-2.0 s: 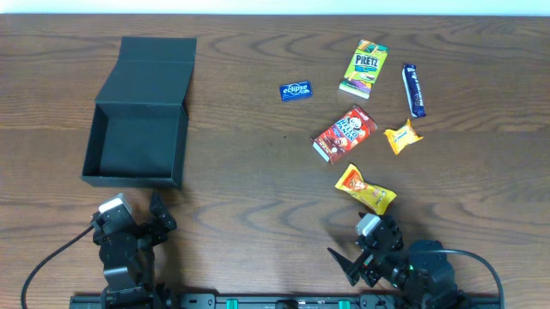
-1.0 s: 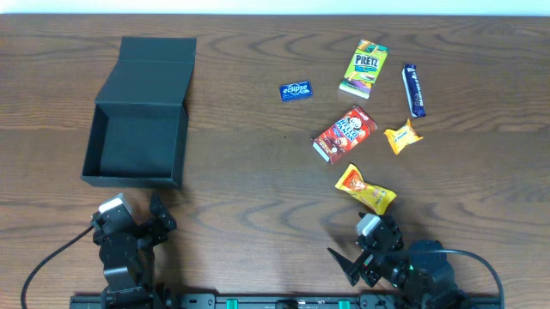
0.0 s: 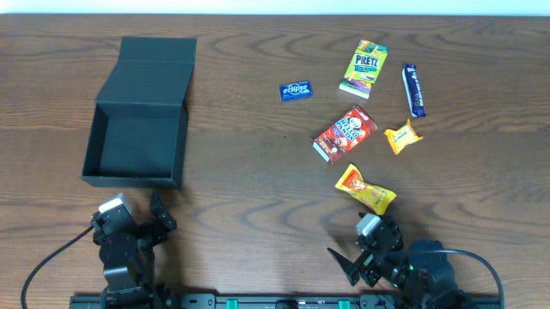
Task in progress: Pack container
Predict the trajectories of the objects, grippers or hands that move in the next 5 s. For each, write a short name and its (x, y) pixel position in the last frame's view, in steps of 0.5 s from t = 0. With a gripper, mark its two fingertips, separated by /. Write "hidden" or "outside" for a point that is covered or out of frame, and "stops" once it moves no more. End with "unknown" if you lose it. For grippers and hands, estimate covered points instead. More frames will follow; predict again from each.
dark green box with open lid: (140, 113) (140, 113) (140, 113) (140, 113) (140, 113) (140, 113) (140, 113) (144, 111) (196, 105) (217, 108) (237, 112)
left gripper: (101, 211)/(156, 192) (96, 201)/(153, 181) (91, 169)/(154, 158) (105, 146)/(173, 143) (120, 142)/(192, 142) (137, 148)/(196, 148) (174, 151)/(185, 151) (181, 146)/(192, 145) (231, 141)/(242, 141) (253, 146)/(263, 146) (274, 151)/(284, 151)

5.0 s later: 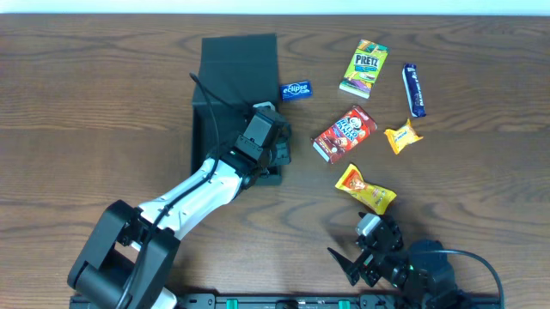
left gripper: (274, 151)/(284, 151) (247, 135)/(297, 138) (170, 153)/(246, 163) (112, 198)/(201, 187) (105, 206)/(197, 195) stops
right gripper: (328, 249)/(360, 213) (328, 249)/(360, 213) (328, 249)/(360, 213) (328, 249)/(360, 213) (329, 247)/(362, 212) (330, 240)/(363, 208) (328, 229)/(359, 201) (326, 218)/(354, 194) (327, 165)/(365, 151) (333, 103)/(383, 109) (335, 54)/(392, 68)

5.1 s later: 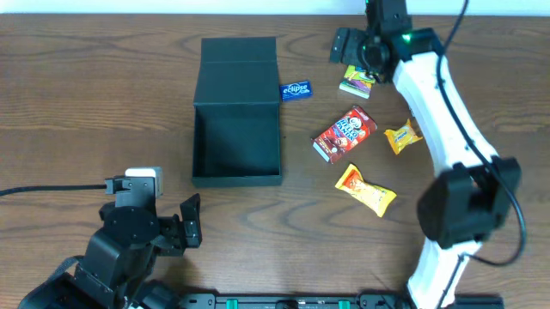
green Pretz box: (363, 69) (363, 69) (363, 69) (363, 70) (360, 72) (358, 75) stops
right gripper: (335, 45)/(392, 59) (343, 52)/(394, 73) (348, 60)/(395, 82) (345, 63)/(392, 84) (341, 67)/(387, 87) (338, 71)/(383, 91) (336, 74)/(383, 95) (334, 69)/(382, 91) (333, 62)/(381, 84) (334, 66)/(378, 85) (336, 70)/(375, 86)

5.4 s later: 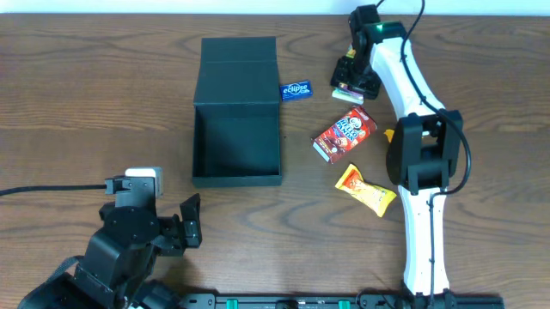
green Pretz box: (356, 74) (348, 43) (267, 69) (225, 116) (216, 134) (217, 148) stops
right gripper: (337, 73)/(373, 87) (330, 47)/(369, 58) (253, 76)/(290, 72) (206, 124)/(244, 119) (194, 142)/(236, 141) (186, 149)/(242, 149) (195, 128)/(252, 130) (232, 86)/(290, 101) (278, 77)/(333, 105) (294, 91)/(345, 119) (310, 105)/(358, 134)

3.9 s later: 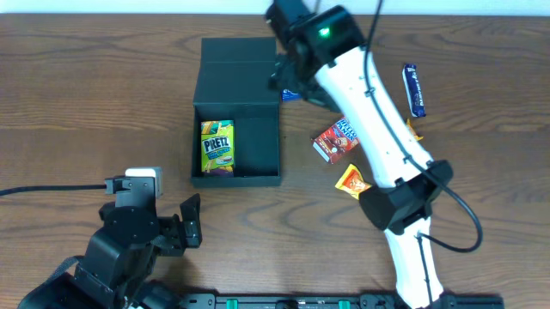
red Hello Panda box: (345, 134) (345, 134) (345, 134) (342, 133) (336, 131) (332, 124) (304, 97) (246, 112) (246, 128) (247, 137) (247, 137)
right gripper: (275, 75)/(331, 102) (291, 89)/(343, 116) (307, 103)/(355, 131) (312, 114)/(359, 141) (314, 121)/(350, 141) (313, 115)/(346, 133) (288, 91)/(322, 103) (231, 116)/(266, 116) (230, 127)/(264, 127) (229, 135)/(265, 133) (229, 134)/(266, 132)

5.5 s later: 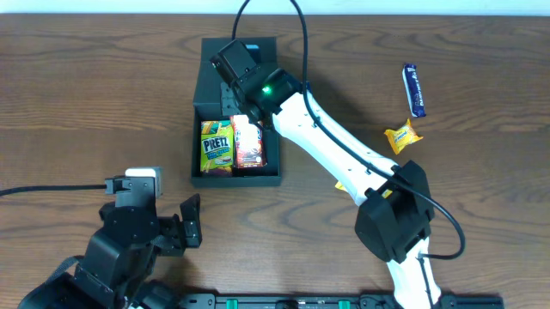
dark blue snack bar: (414, 90) (414, 90) (414, 90) (414, 90) (414, 90) (414, 90) (414, 90) (414, 90) (414, 90) (414, 83) (415, 64)
right gripper: (225, 100)/(270, 100) (229, 101)/(253, 101) (233, 110)/(248, 110) (246, 103)/(258, 103) (286, 81)/(300, 82) (339, 71)/(363, 73) (391, 61)/(425, 65) (404, 67)/(443, 70) (400, 80)/(429, 81) (407, 78)/(422, 79) (409, 60)/(424, 63)

